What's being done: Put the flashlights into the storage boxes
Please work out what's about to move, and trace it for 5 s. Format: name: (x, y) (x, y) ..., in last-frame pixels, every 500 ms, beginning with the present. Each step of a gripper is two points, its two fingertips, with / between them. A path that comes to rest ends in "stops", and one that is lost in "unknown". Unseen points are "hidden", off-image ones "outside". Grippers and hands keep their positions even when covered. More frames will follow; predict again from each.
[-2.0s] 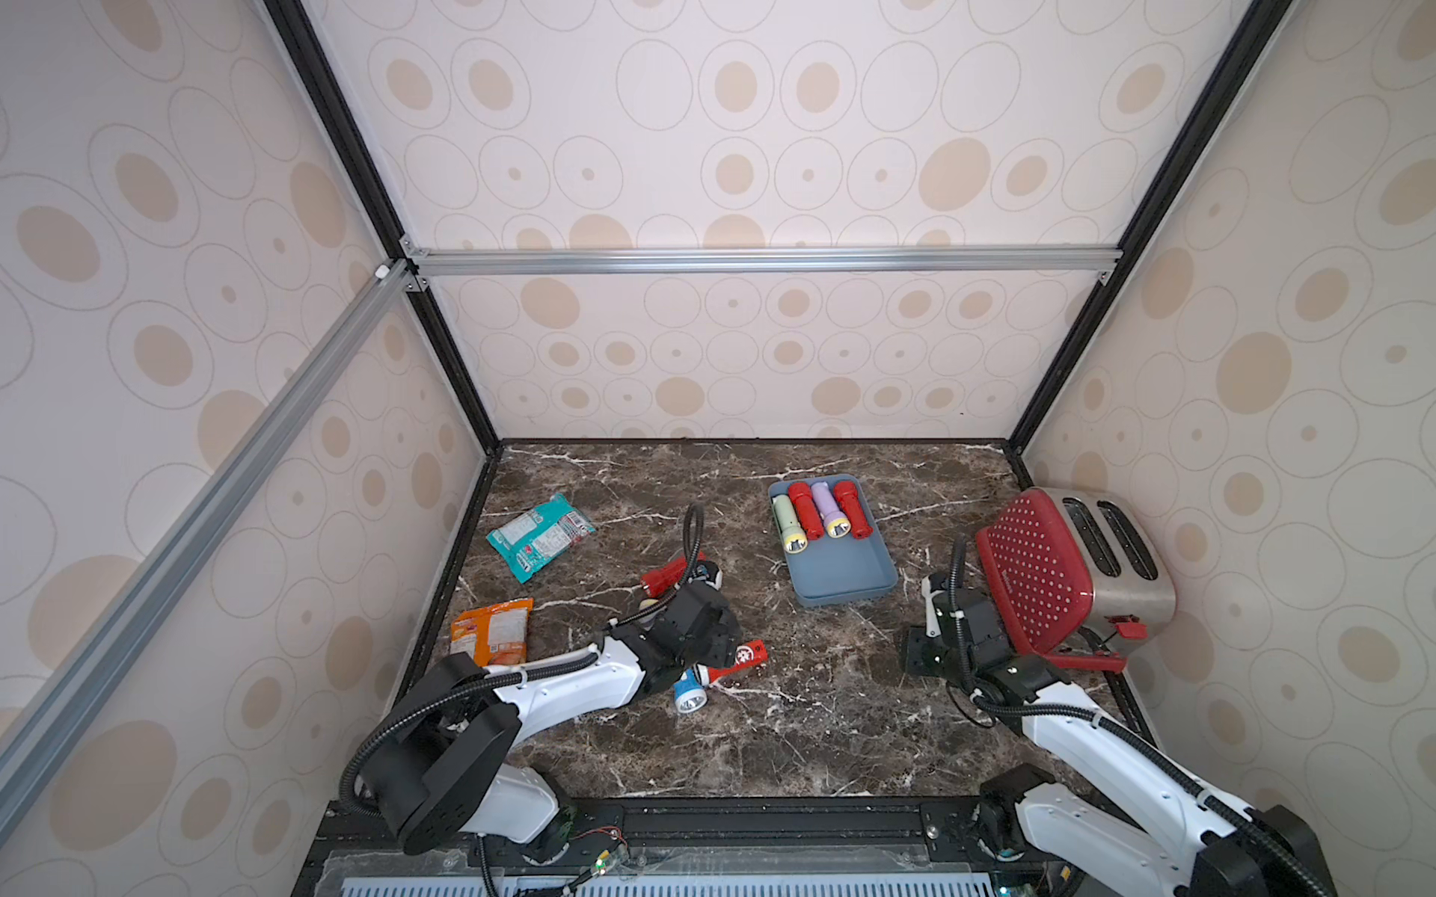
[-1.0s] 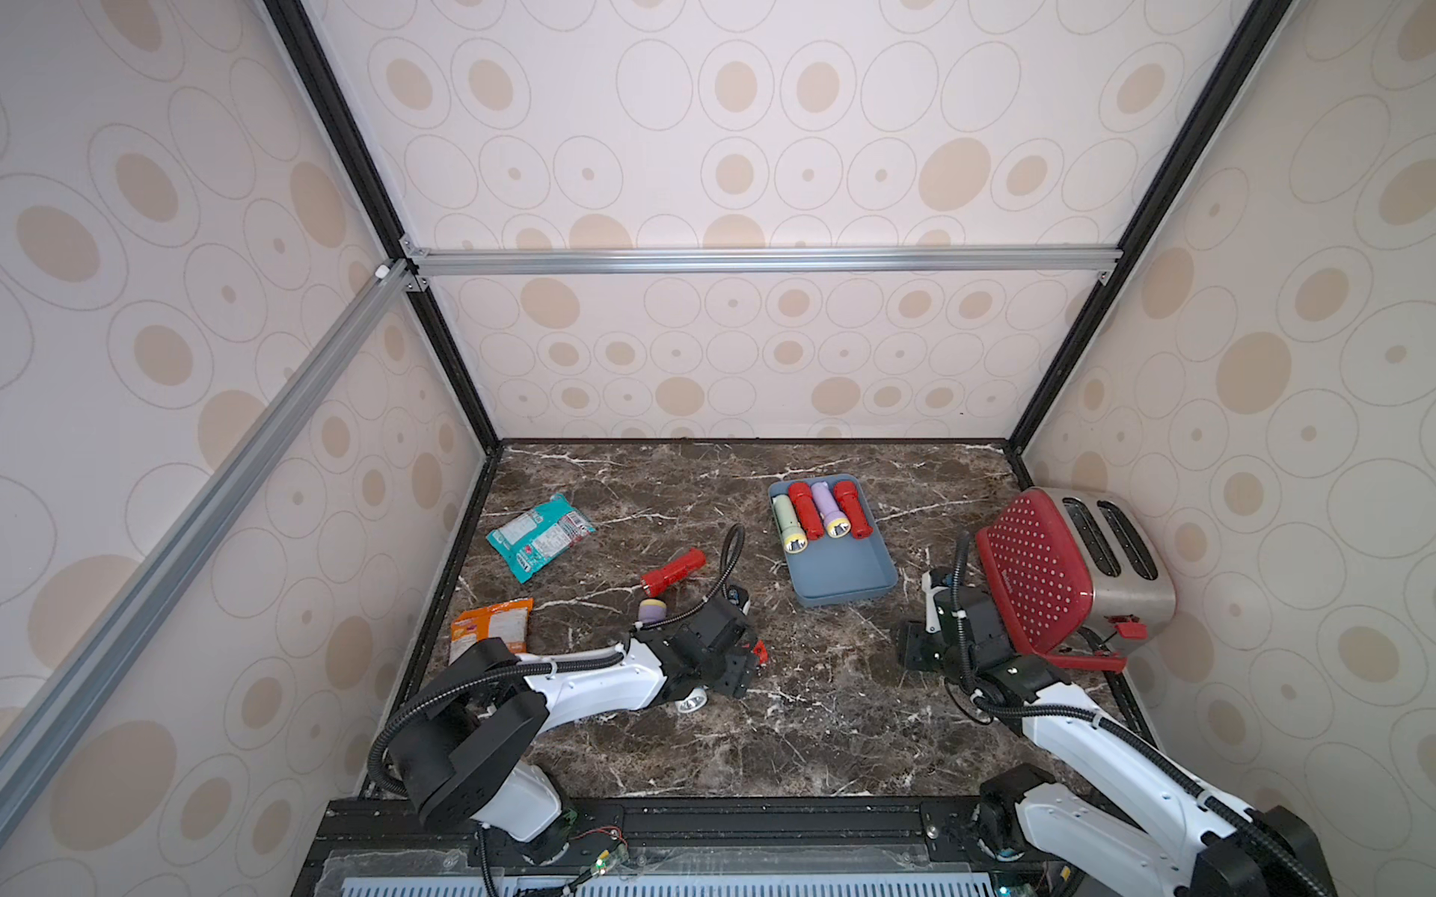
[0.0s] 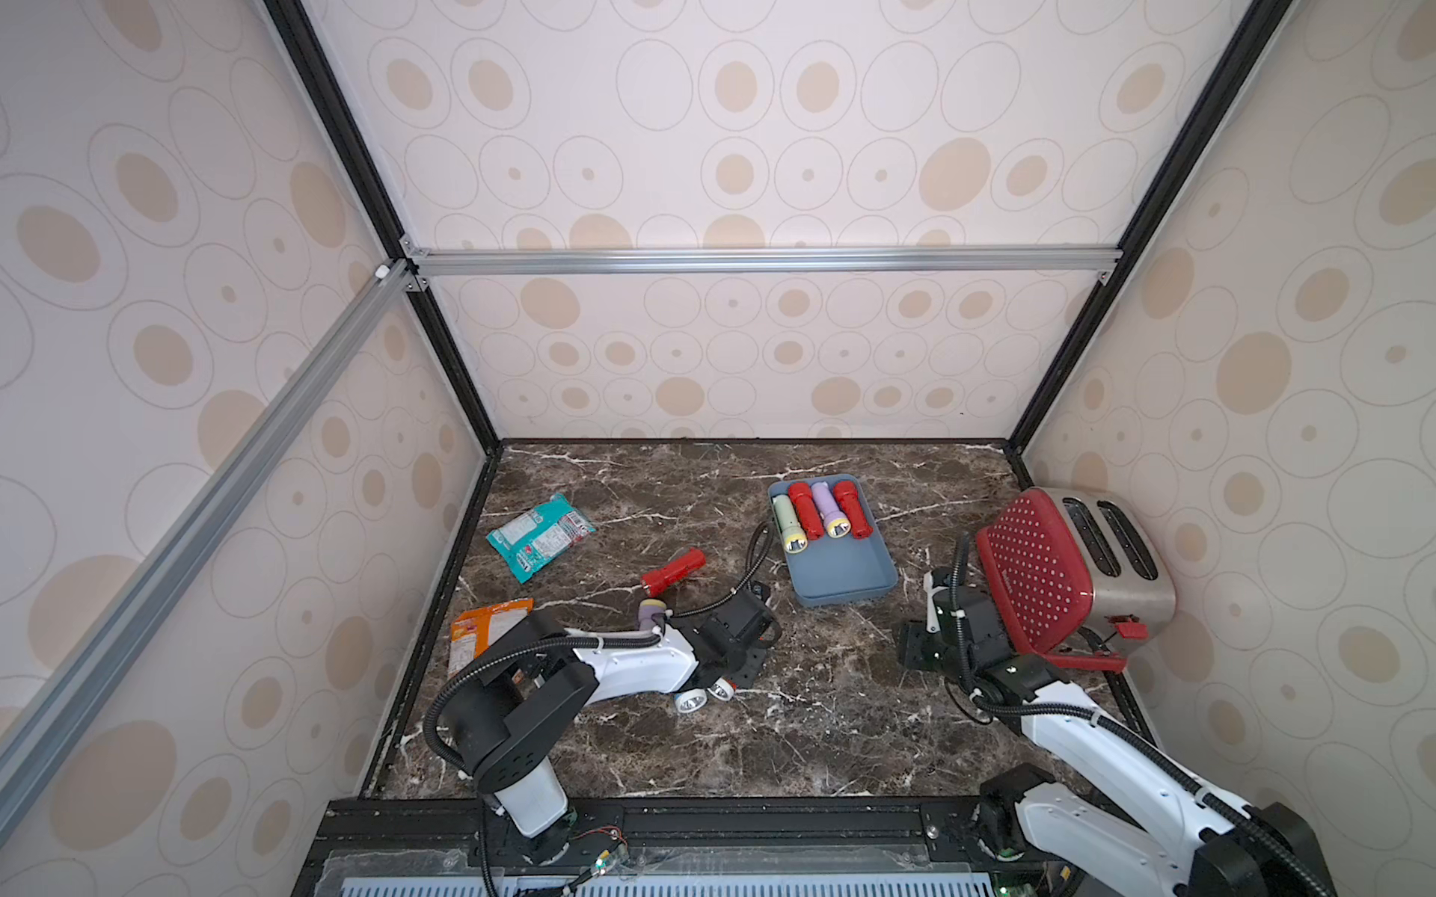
red flashlight with white rim: (736, 664) (788, 601) hidden hidden hidden hidden (812, 570) stops
robot's left gripper: (740, 649)/(756, 657) (785, 584)/(804, 586) (814, 552)/(831, 548) (807, 531)/(823, 525) (803, 553)/(819, 547) (799, 556)/(821, 549) (772, 542)/(798, 534) (670, 552)/(705, 550) (673, 548)/(709, 564) (671, 535)/(703, 550) (673, 550)/(706, 563)

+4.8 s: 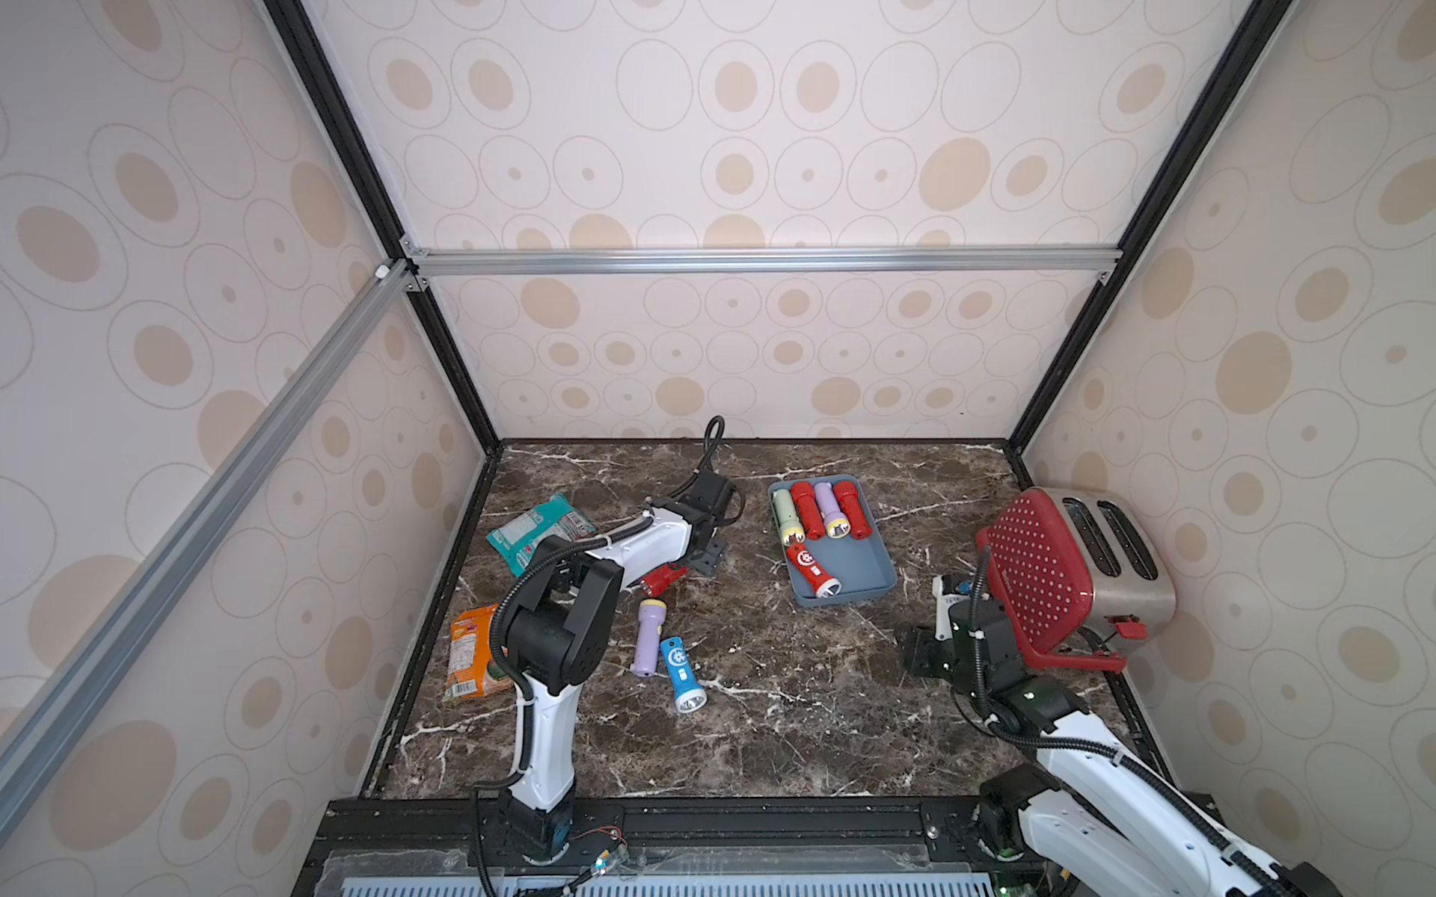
plain red flashlight: (671, 572) (673, 571) (689, 567) (729, 558) (792, 553) (834, 564) (837, 567) (832, 567) (836, 568) (862, 561) (862, 561)
robot's left gripper: (676, 541)/(710, 556) (676, 554)/(697, 562) (687, 544)/(704, 543) (726, 529)/(742, 522) (798, 528)/(814, 521) (835, 550)/(848, 540) (834, 531)/(847, 521) (824, 546)/(838, 538) (819, 547)/(838, 536) (809, 537)/(830, 528) (673, 552)/(712, 539)
robot's right gripper: (897, 630)/(925, 633) (895, 632)/(923, 636) (885, 596)/(913, 605) (867, 582)/(895, 595) (858, 585)/(884, 598) (905, 612)/(937, 624) (907, 636)/(938, 648) (905, 631)/(936, 642) (905, 629)/(935, 641) (906, 629)/(936, 641) (886, 631)/(917, 637)

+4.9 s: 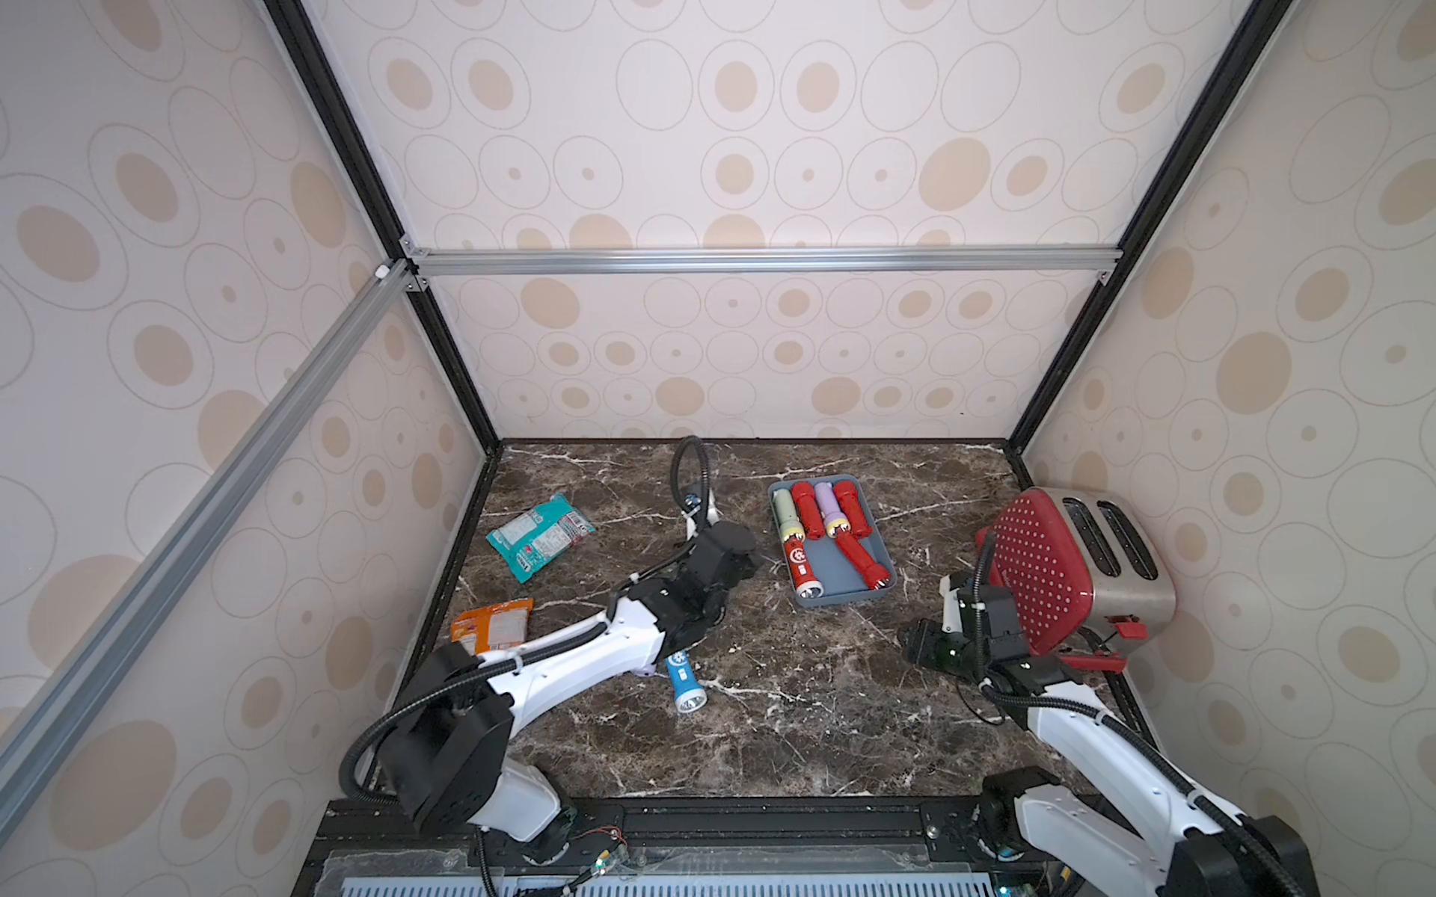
blue flashlight: (682, 675) (682, 675) (681, 675) (682, 673) (694, 667) (727, 644) (816, 559) (843, 564) stops
robot's left gripper: (707, 535)/(744, 525) (626, 586)/(672, 577) (594, 589)/(645, 571) (575, 610)/(621, 583) stops
robot's right gripper: (899, 633)/(929, 642) (799, 673)/(830, 664) (722, 671)/(754, 658) (676, 682)/(710, 664) (693, 680)/(716, 668) (723, 644)/(741, 635) (815, 563)/(833, 559) (834, 567)/(852, 564) (833, 563)/(851, 560) (839, 567)/(858, 564) (835, 556)/(861, 552)

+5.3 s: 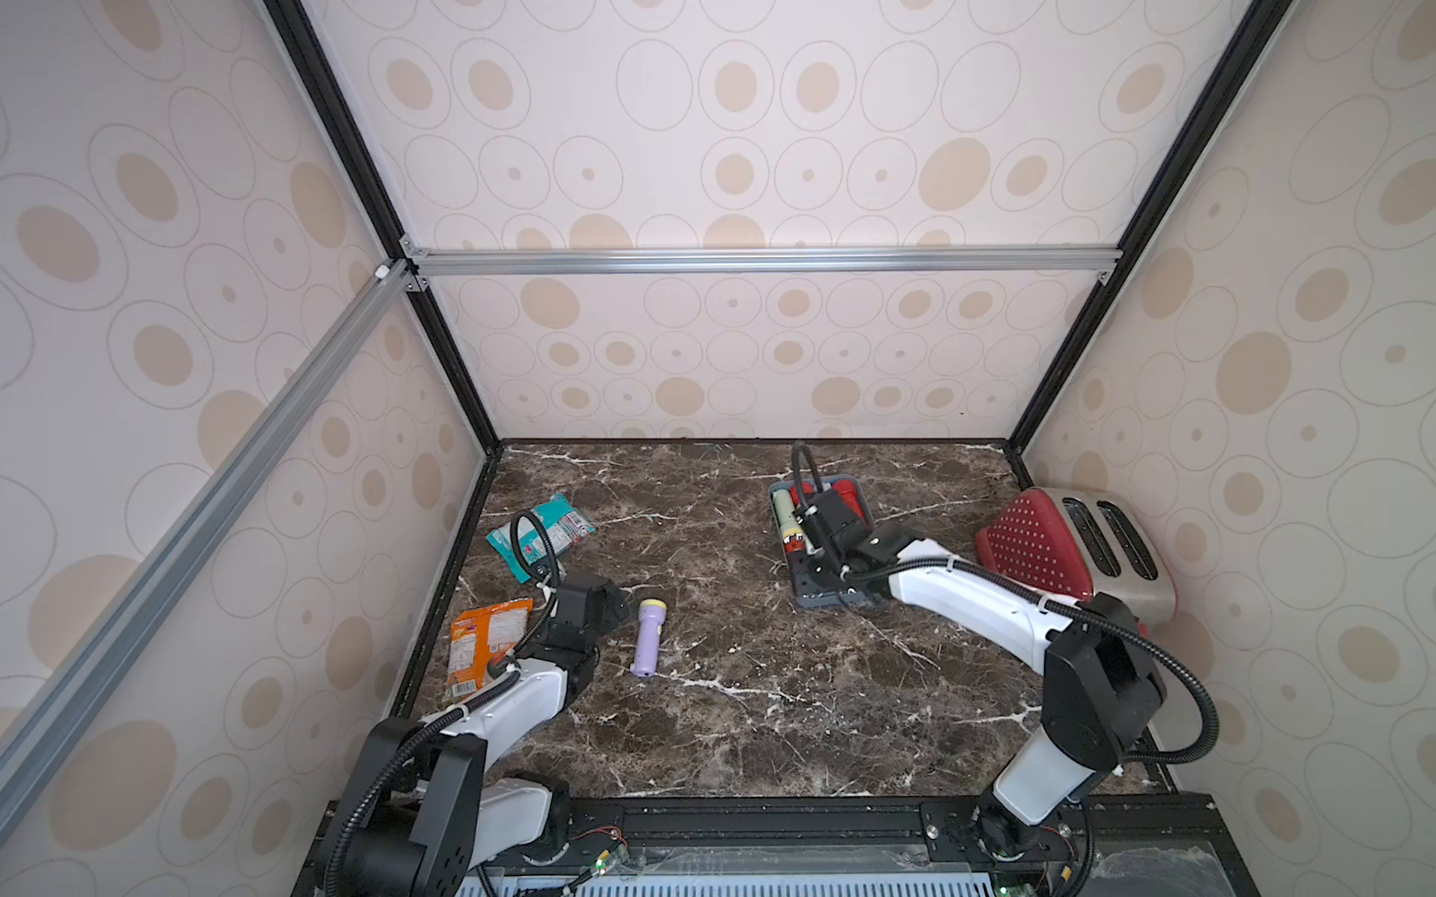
lavender flashlight: (648, 637) (648, 637) (634, 632) (627, 628) (626, 630) (651, 634) (684, 639) (757, 594) (818, 563) stops
robot's left gripper: (562, 617)/(607, 586) (549, 621)/(593, 587) (543, 619)/(587, 582) (542, 622)/(586, 584) (524, 632)/(564, 589) (515, 637)/(553, 592) (515, 638)/(553, 593) (524, 635)/(562, 592) stops
robot's right gripper: (790, 576)/(817, 573) (701, 642)/(732, 636) (645, 641)/(684, 634) (641, 639)/(676, 634) (629, 635)/(664, 639) (606, 622)/(644, 628) (656, 628)/(676, 625) (739, 582)/(758, 579) (808, 557)/(827, 556) stops

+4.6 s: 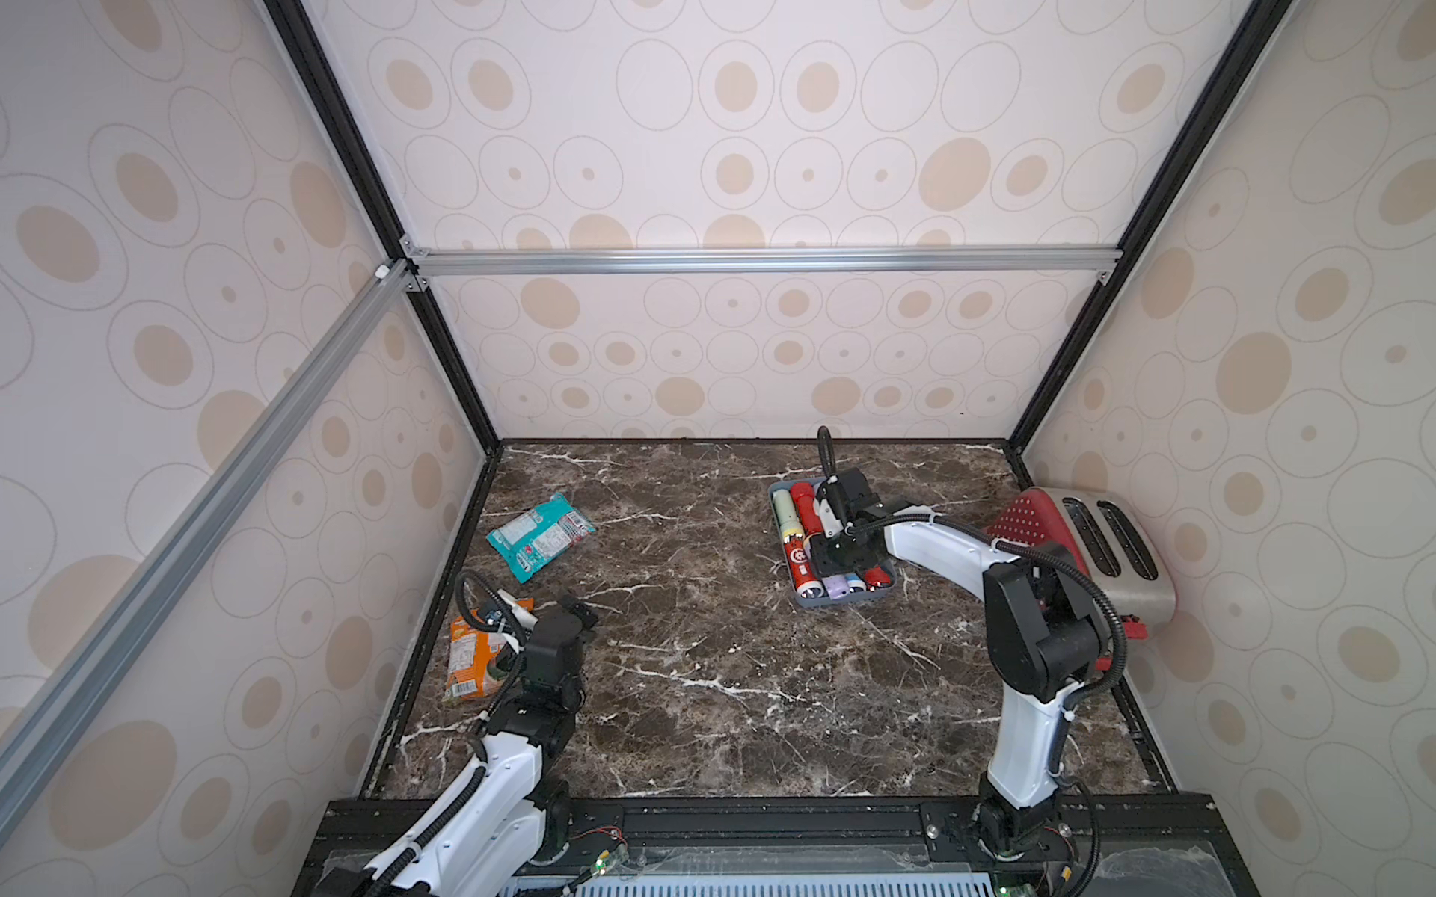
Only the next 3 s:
robot's left gripper: (526, 629)/(564, 587) (527, 631)/(566, 589) (531, 623)/(571, 584) (564, 584)/(612, 558) (548, 575)/(607, 570) (544, 573)/(602, 568) (532, 564)/(588, 554)
robot's right gripper: (812, 566)/(832, 564) (813, 561)/(833, 559) (828, 569)/(850, 568) (820, 585)/(837, 585) (901, 535)/(962, 541) (924, 582)/(981, 582) (919, 562)/(975, 566)

